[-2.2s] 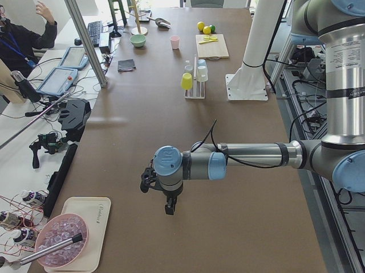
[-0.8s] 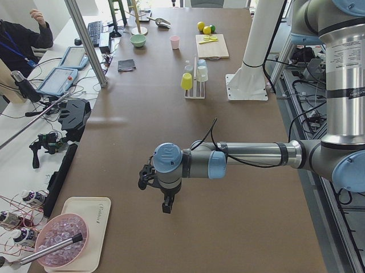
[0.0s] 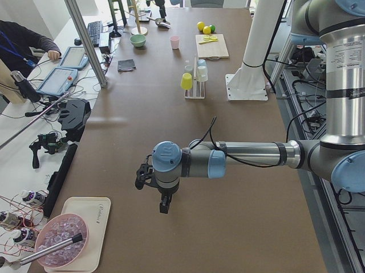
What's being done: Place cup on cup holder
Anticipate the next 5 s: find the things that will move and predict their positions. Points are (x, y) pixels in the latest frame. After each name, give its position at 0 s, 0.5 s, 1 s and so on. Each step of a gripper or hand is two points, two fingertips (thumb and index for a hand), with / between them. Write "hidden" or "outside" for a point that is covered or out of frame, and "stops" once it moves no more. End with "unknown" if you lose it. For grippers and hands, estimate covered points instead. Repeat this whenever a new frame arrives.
robot's left gripper: (166, 207)/(171, 186) (153, 197)/(161, 178) (142, 177)/(155, 164) (139, 163)/(154, 154) (141, 152)/(157, 149) (148, 141)/(165, 141) (150, 151)/(168, 151) (155, 159)/(171, 160) (159, 164)/(176, 164) (161, 168)/(178, 169) (164, 169)/(181, 170)
robot's right gripper: (166, 24)/(166, 19) (165, 36)/(164, 29) (170, 40)/(167, 33) (169, 40)/(165, 33) (168, 41)/(164, 35) (170, 44)/(166, 37) (172, 44)/(168, 37) (173, 44)/(169, 38) (175, 44)/(170, 39) (175, 45)/(171, 39) (177, 46)/(172, 40)

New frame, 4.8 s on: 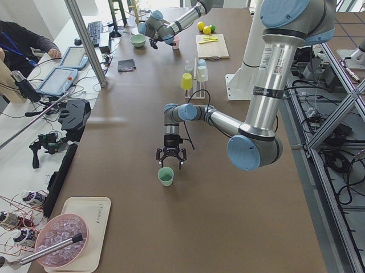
green cup: (166, 176) (166, 176) (166, 176) (166, 176) (166, 177) (167, 178) (168, 179) (168, 180) (166, 178) (159, 171) (154, 163)
pink cup: (175, 42) (175, 42) (175, 42) (175, 42) (175, 42) hidden hidden hidden (173, 42) (169, 42) (166, 43)
hand on the left: (2, 51)/(2, 60) (3, 51)/(3, 60) (3, 51)/(3, 60) (3, 51)/(3, 60) (3, 51)/(3, 60) (3, 50)/(3, 59) (3, 50)/(3, 59) (2, 51)/(2, 58) (1, 51)/(2, 55) (2, 47)/(5, 51) (3, 44)/(6, 48)
robot's left gripper: (163, 169)/(180, 170) (165, 170)/(181, 170) (162, 170)/(178, 171) (159, 171)/(176, 173) (158, 174)/(175, 176) (159, 179)/(176, 181) (160, 181)/(176, 184) (159, 185)/(176, 187) (159, 184)/(174, 187) (152, 179)/(165, 181) (147, 164)/(159, 168)

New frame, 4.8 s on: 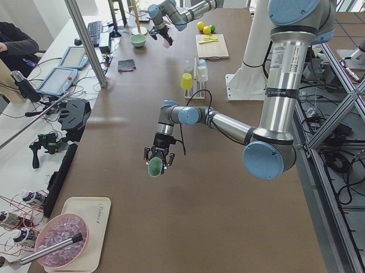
green cup: (156, 167) (150, 157) (145, 147) (145, 132) (144, 117) (150, 101) (168, 83) (184, 70) (196, 62) (200, 64) (200, 65)
pink cup: (167, 43) (165, 43) (162, 43) (159, 41) (156, 38) (153, 37) (154, 39) (159, 41) (164, 44) (171, 48) (178, 49)
robot's left gripper: (149, 170)/(161, 174) (143, 159)/(156, 163) (136, 149)/(149, 154) (127, 130)/(139, 135) (133, 116)/(145, 121) (142, 102)/(153, 105) (167, 82)/(178, 84) (182, 67)/(193, 68) (191, 63)/(201, 62) (196, 66)/(206, 65) (195, 67)/(205, 67)
robot's right gripper: (172, 46)/(168, 42) (168, 48)/(165, 44) (165, 47)/(163, 43) (162, 42)/(159, 38) (158, 42)/(155, 38) (156, 42)/(152, 39) (157, 44)/(151, 41) (160, 46)/(153, 43) (167, 48)/(159, 46) (174, 51)/(166, 49) (184, 54)/(176, 51)

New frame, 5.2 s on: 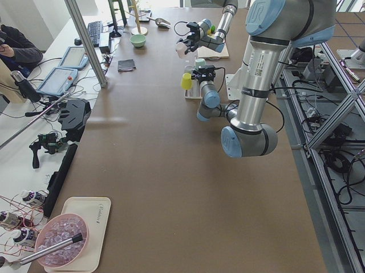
green cup: (200, 66) (201, 66) (202, 65) (202, 66) (202, 66) (202, 67) hidden hidden hidden hidden (202, 81)
pink cup: (181, 50) (183, 49) (184, 49) (185, 51) (185, 52) (185, 54) (186, 58) (186, 62) (186, 65) hidden hidden
hand on the left: (5, 46)/(1, 48) (5, 46)/(1, 48) (6, 46)/(1, 48) (6, 46)/(1, 48) (6, 46)/(1, 48) (6, 47)/(1, 48) (6, 46)/(1, 48) (6, 46)/(1, 48) (6, 45)/(2, 47) (5, 43)/(4, 45) (4, 40)/(6, 43)
robot's left gripper: (195, 67)/(205, 67) (197, 67)/(206, 66) (198, 66)/(207, 66) (198, 67)/(208, 67) (198, 67)/(208, 67) (197, 67)/(208, 67) (196, 67)/(210, 67) (196, 67)/(209, 67) (190, 64)/(203, 64) (171, 72)/(184, 72) (156, 102)/(169, 100)
robot's right gripper: (185, 54)/(177, 51) (184, 53)/(177, 49) (187, 54)/(179, 50) (189, 56)/(182, 52) (188, 58)/(181, 54) (188, 58)/(181, 54) (188, 58)/(181, 55) (189, 58)/(181, 54) (190, 56)/(180, 51) (195, 49)/(184, 44) (193, 46)/(184, 43)

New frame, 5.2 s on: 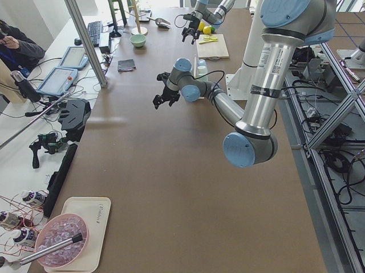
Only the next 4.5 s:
robot's left gripper: (157, 111)/(170, 109) (156, 128)/(167, 123) (155, 158)/(163, 145) (171, 191)/(171, 171) (176, 200)/(174, 178) (174, 199)/(173, 178) stops
robot's right gripper: (190, 45)/(183, 42) (183, 32)/(182, 29) (188, 25)/(190, 22) (191, 19)/(192, 14) (185, 6)/(186, 1) (184, 3)/outside stops

